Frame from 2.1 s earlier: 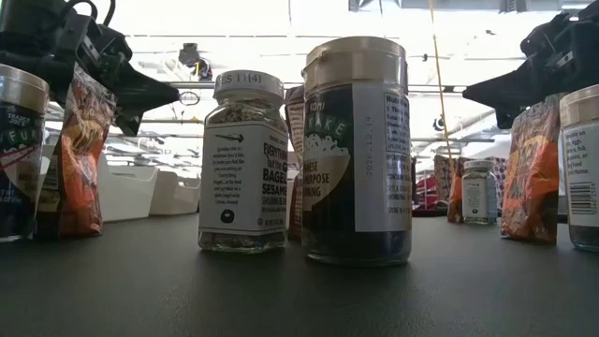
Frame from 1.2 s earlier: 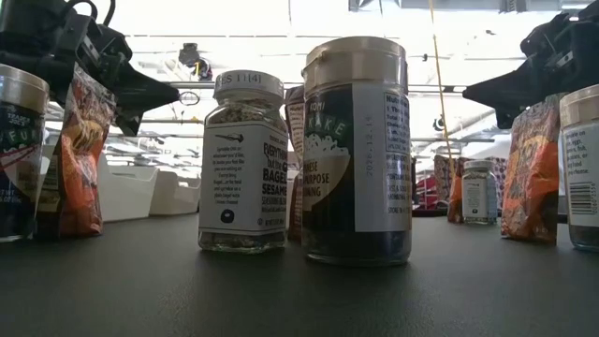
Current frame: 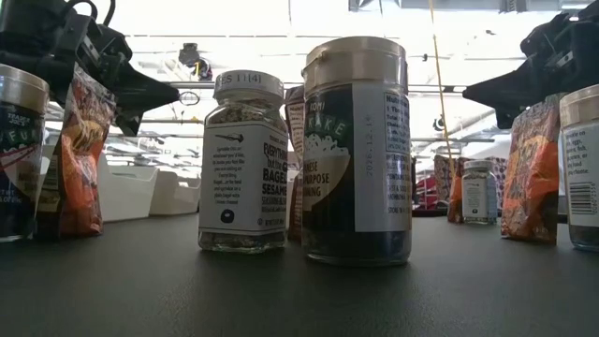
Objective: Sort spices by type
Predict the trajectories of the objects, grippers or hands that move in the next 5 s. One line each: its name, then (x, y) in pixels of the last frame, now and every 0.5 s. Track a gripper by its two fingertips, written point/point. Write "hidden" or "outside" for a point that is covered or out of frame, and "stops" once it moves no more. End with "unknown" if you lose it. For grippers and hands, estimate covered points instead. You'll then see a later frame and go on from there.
left gripper: (178, 98)/(178, 92) (178, 98)/(178, 92) (178, 98)/(178, 92) (178, 98)/(178, 92) (178, 98)/(178, 92) (178, 98)/(178, 92) (178, 98)/(178, 92) (178, 98)/(178, 92) (179, 79)/(179, 71) (182, 55)/(181, 48) (188, 22)/(187, 17)
right gripper: (463, 96)/(464, 90) (463, 96)/(464, 90) (463, 96)/(464, 90) (463, 96)/(464, 90) (463, 96)/(464, 90) (463, 96)/(464, 90) (463, 96)/(464, 90) (463, 96)/(464, 90) (463, 89)/(464, 83) (463, 73)/(464, 67) (460, 33)/(462, 27)

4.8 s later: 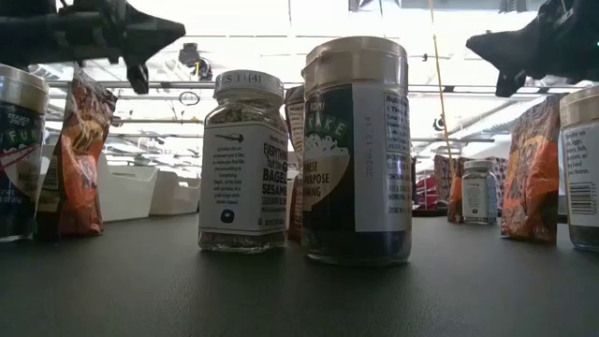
left gripper: (184, 34)/(183, 26) (194, 6)/(193, 4) outside (195, 36)/(197, 32) (196, 78)/(201, 73) (173, 101)/(179, 94) (154, 119)/(162, 112) (156, 120)/(163, 112) stops
right gripper: (466, 45)/(468, 39) (451, 15)/(452, 9) (426, 5)/(426, 1) (430, 40)/(428, 36) (442, 95)/(440, 91) (439, 114)/(437, 110) (425, 131)/(422, 128) (442, 147)/(441, 143) (459, 162)/(460, 159) (471, 172)/(474, 169) (476, 173)/(481, 170)

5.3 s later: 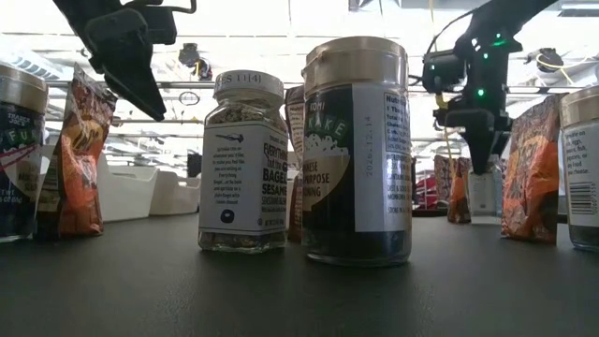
small glass seasoning jar with white lid: (485, 184) (431, 118) hidden hidden hidden hidden hidden hidden hidden hidden hidden
left gripper: (159, 121)/(165, 113) (153, 123)/(159, 118) (152, 123)/(159, 118) (166, 120)/(172, 115) (169, 119)/(175, 114) (171, 119)/(178, 113) (171, 119)/(178, 113) (171, 119)/(178, 113) (171, 119)/(178, 113) (173, 118)/(180, 112) (150, 76)/(157, 71)
right gripper: (479, 174)/(486, 170) (426, 103)/(438, 104) (368, 81)/(378, 84) (327, 82)/(338, 85) (329, 112)/(340, 115) (331, 141)/(342, 143) (333, 151)/(343, 152) (336, 163)/(347, 164) (334, 164)/(351, 165) (327, 131)/(348, 135) (313, 71)/(335, 80)

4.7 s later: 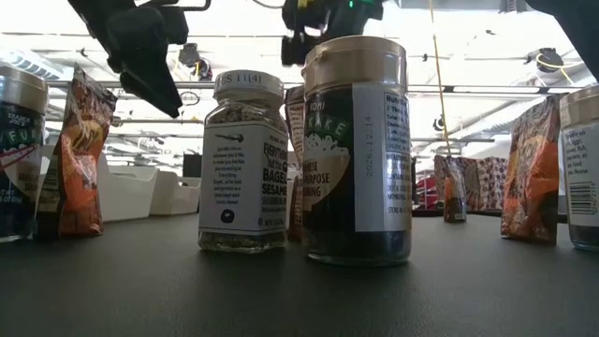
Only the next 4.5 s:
left gripper: (174, 118)/(181, 111) (139, 55)/(145, 51) outside outside outside outside outside outside outside (22, 35)/(25, 29)
right gripper: (324, 115)/(346, 120) (308, 49)/(329, 60) (285, 33)/(319, 22) (277, 24)/(317, 13) (271, 19)/(315, 8) (271, 22)/(314, 10) (271, 23)/(314, 11) (271, 23)/(314, 11) (271, 24)/(314, 11) (273, 28)/(314, 13)

